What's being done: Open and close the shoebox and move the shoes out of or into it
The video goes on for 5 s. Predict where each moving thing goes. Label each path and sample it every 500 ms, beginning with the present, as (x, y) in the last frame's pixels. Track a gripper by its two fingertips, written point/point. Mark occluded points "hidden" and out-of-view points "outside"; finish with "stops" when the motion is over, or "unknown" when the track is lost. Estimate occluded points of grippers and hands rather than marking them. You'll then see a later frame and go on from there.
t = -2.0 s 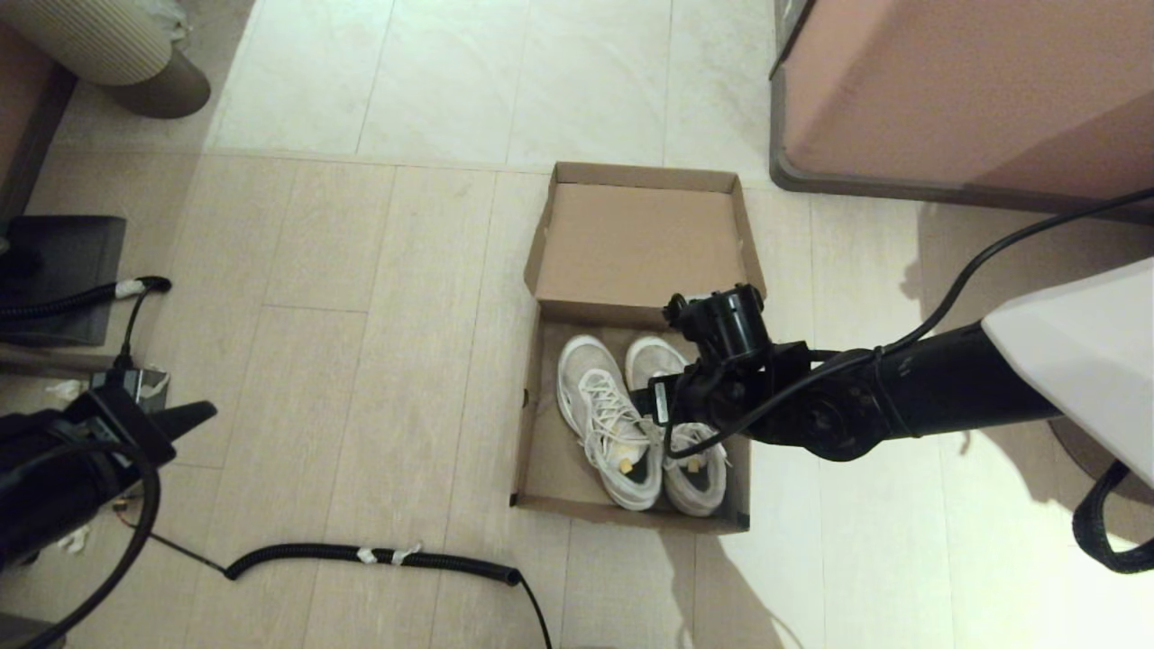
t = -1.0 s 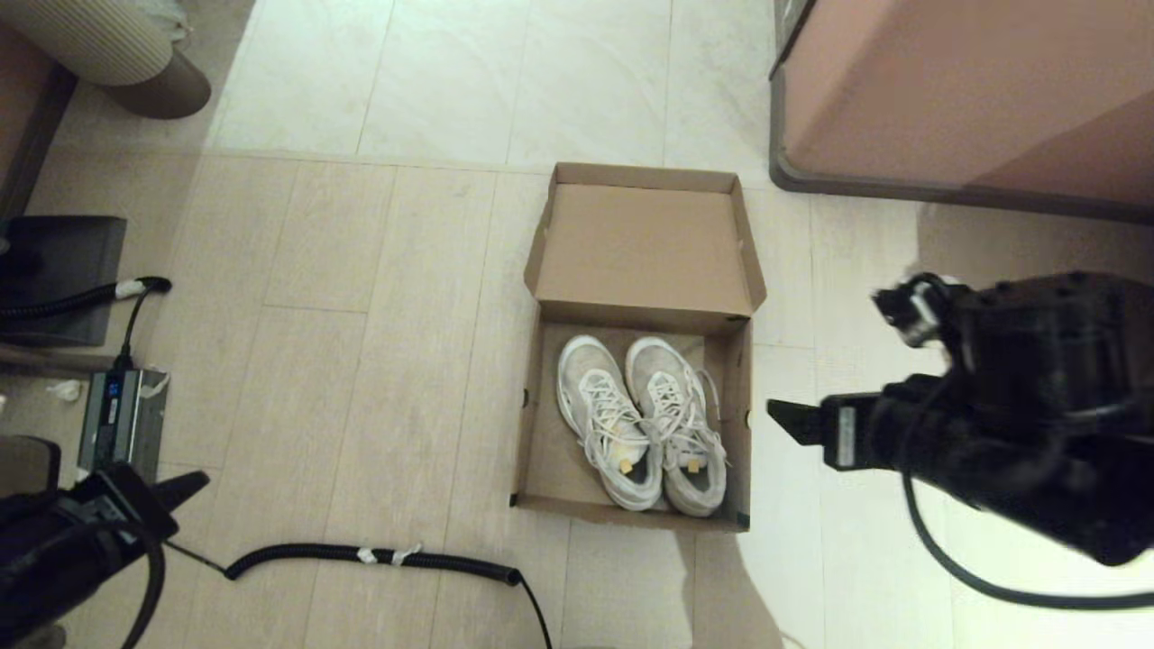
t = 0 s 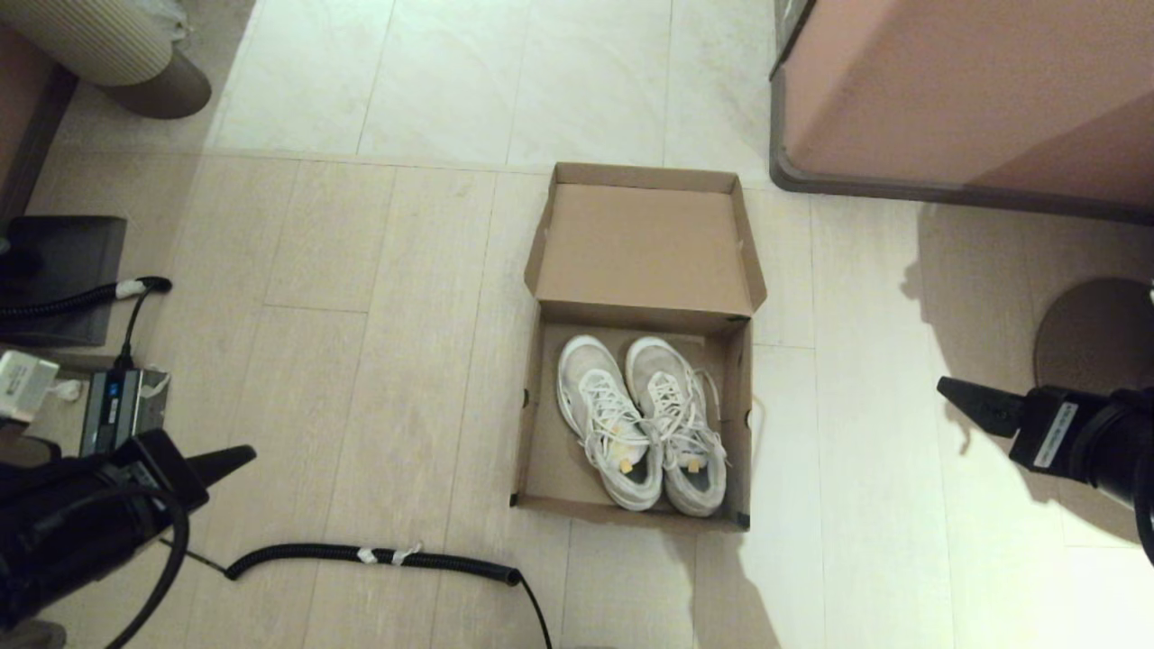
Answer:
robot's left gripper: (239, 458)/(242, 456) (279, 453)/(282, 452) (299, 404)/(302, 403) (327, 368)/(329, 367) (357, 330)/(360, 329) (366, 334)/(368, 333) (423, 314)/(425, 313) (537, 387)/(539, 387) (558, 439)/(560, 439) (550, 485)/(553, 485) (558, 504)/(560, 504)
robot's right gripper: (937, 375)/(1053, 401) (1015, 344)/(1133, 393) (1022, 335)/(1135, 390) (976, 281)/(1082, 333) (901, 278)/(995, 320) (926, 303)/(959, 318) (840, 297)/(842, 298) (735, 385)/(737, 385) (712, 462)/(715, 461) (713, 495)/(716, 495) (708, 505)/(710, 505)

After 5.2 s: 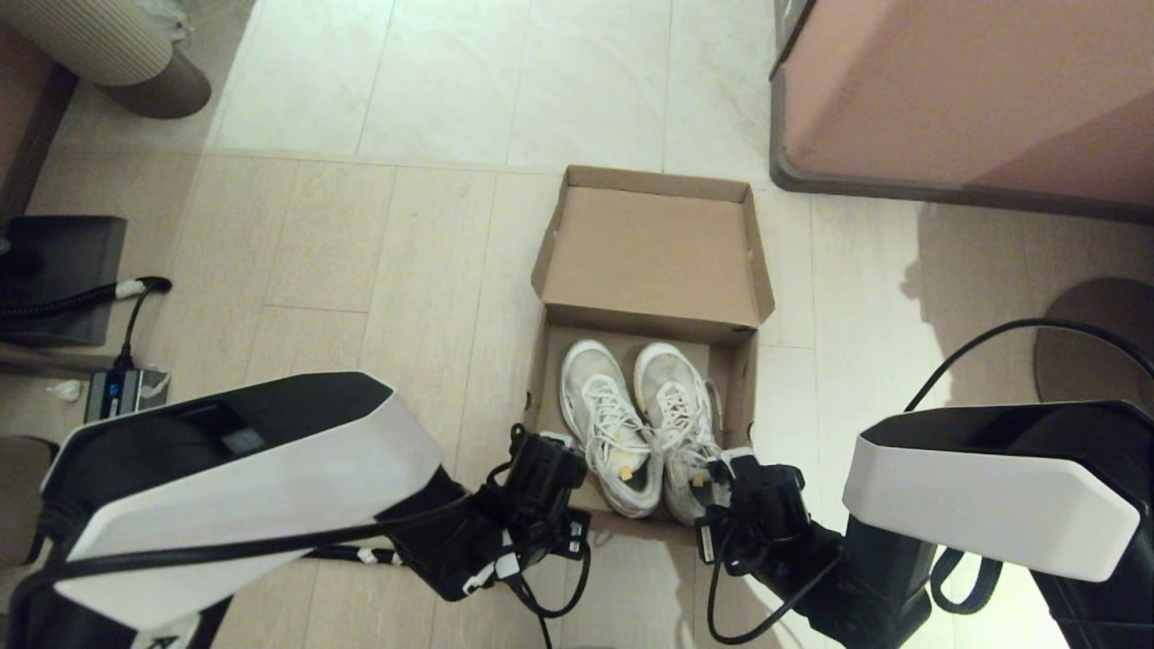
brown cardboard shoebox: (644, 355) (649, 365) (655, 375) stops
white sneaker: (682, 434) (685, 443) (689, 452) stops
robot's left gripper: (557, 517)/(559, 518) (558, 546)/(561, 547) (555, 583)/(557, 584) (590, 529)/(592, 530) (576, 554)/(579, 554) (561, 585)/(563, 586) (571, 587)/(573, 588) (544, 529)/(546, 529) (539, 536)/(541, 537) (527, 546)/(529, 547) (519, 576)/(521, 577)
robot's right gripper: (710, 513)/(712, 512) (718, 529)/(720, 528) (725, 537)/(727, 536) (745, 540)/(748, 540) (742, 524)/(745, 523) (746, 493)/(749, 493) (755, 487)/(757, 487) (759, 481)/(761, 481) (770, 478)/(772, 478) (772, 476)/(775, 476) (774, 468)/(776, 468)

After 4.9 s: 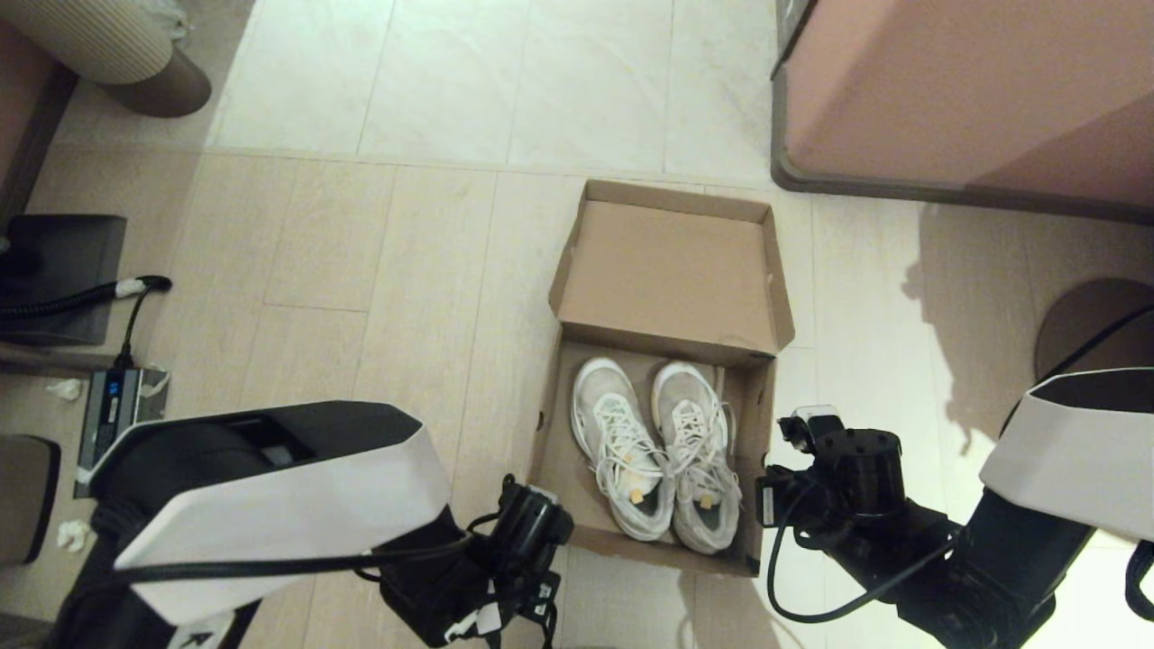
brown cardboard shoebox: (658, 379) (658, 379) (658, 379) (658, 379) (658, 379) (654, 388) (649, 402) stops
white sneaker: (622, 449) (622, 449) (622, 449) (622, 449) (622, 449) (620, 459) (617, 474) stops
white sneaker: (696, 456) (696, 456) (696, 456) (696, 456) (696, 456) (694, 465) (692, 477) stops
robot's left gripper: (516, 577)/(518, 578) (522, 531)/(524, 532) (516, 358)/(518, 358) (525, 265)/(526, 264) (541, 312)/(542, 311) (557, 328)/(558, 328) (550, 357)/(551, 356) (544, 346)/(546, 345) stops
robot's right gripper: (773, 470)/(776, 469) (798, 448)/(800, 448) (836, 374)/(837, 374) (812, 335)/(814, 336) (779, 335)/(780, 336) (753, 337)/(754, 338) (731, 350)/(732, 351) (770, 354)/(771, 355) (781, 334)/(782, 335) (762, 315)/(763, 317) (742, 308)/(743, 310)

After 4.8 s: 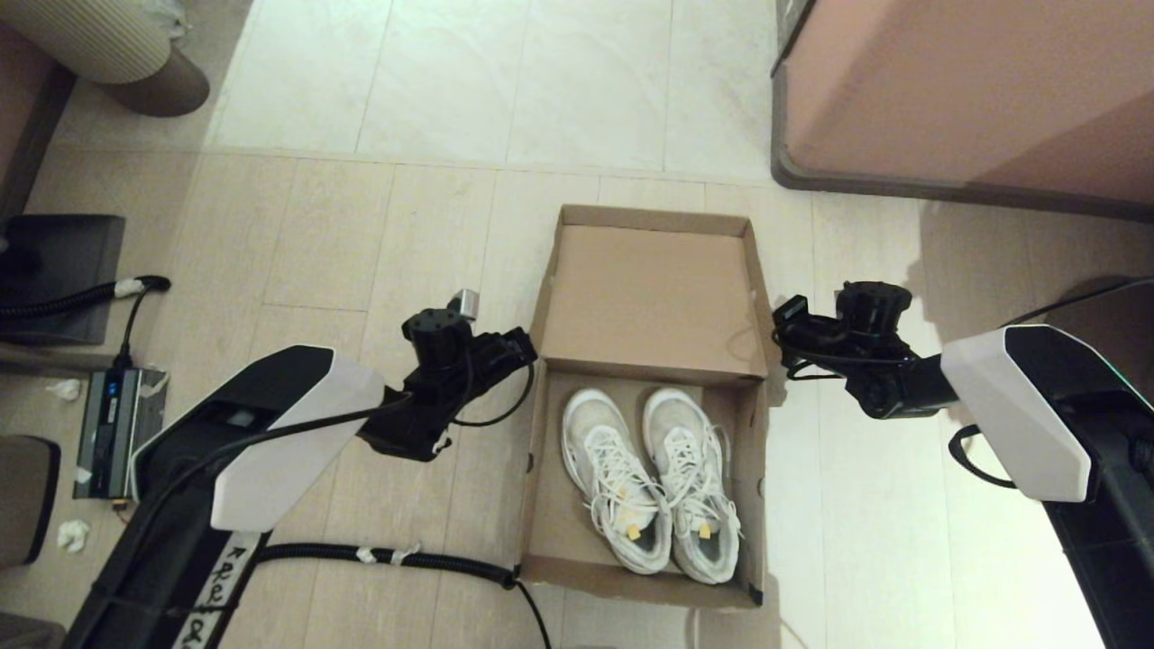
brown cardboard shoebox: (649, 409) (649, 395) (652, 379) (658, 361) (665, 348) (671, 348) (674, 353) (676, 364) (676, 396) (669, 448) (657, 490)
robot's left gripper: (546, 338)/(547, 337) (546, 339)/(547, 339) (546, 339)/(547, 338) (545, 332)/(546, 331) (541, 304)/(543, 304) (542, 269)/(543, 269) (537, 226)/(538, 225) (525, 189)/(526, 187) (518, 149)/(519, 147) (593, 196)/(594, 195) (663, 341)/(665, 341)
robot's right gripper: (750, 310)/(751, 311) (736, 305)/(736, 307) (731, 300)/(731, 301) (748, 276)/(747, 278) (752, 259)/(751, 261) (768, 216)/(767, 218) (791, 200)/(790, 203) (811, 221)/(810, 225) (824, 262)/(823, 266) (838, 332)/(836, 336) (846, 319)/(845, 323)

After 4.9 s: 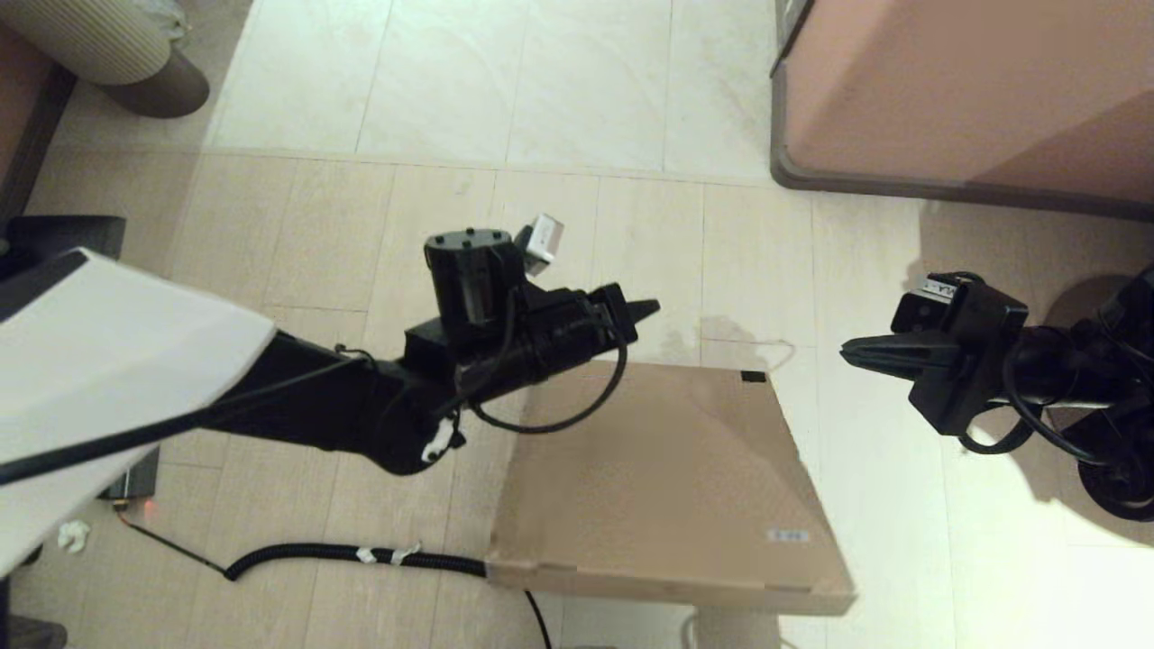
robot's left gripper: (653, 312)/(655, 311) (651, 332)/(653, 331) (557, 306)/(560, 305) (259, 363)/(262, 362) (149, 570)/(153, 569) outside outside outside outside outside outside
robot's right gripper: (848, 345)/(847, 349) (850, 265)/(849, 268) (809, 333)/(810, 335) (984, 351)/(988, 351) outside outside outside outside outside stops

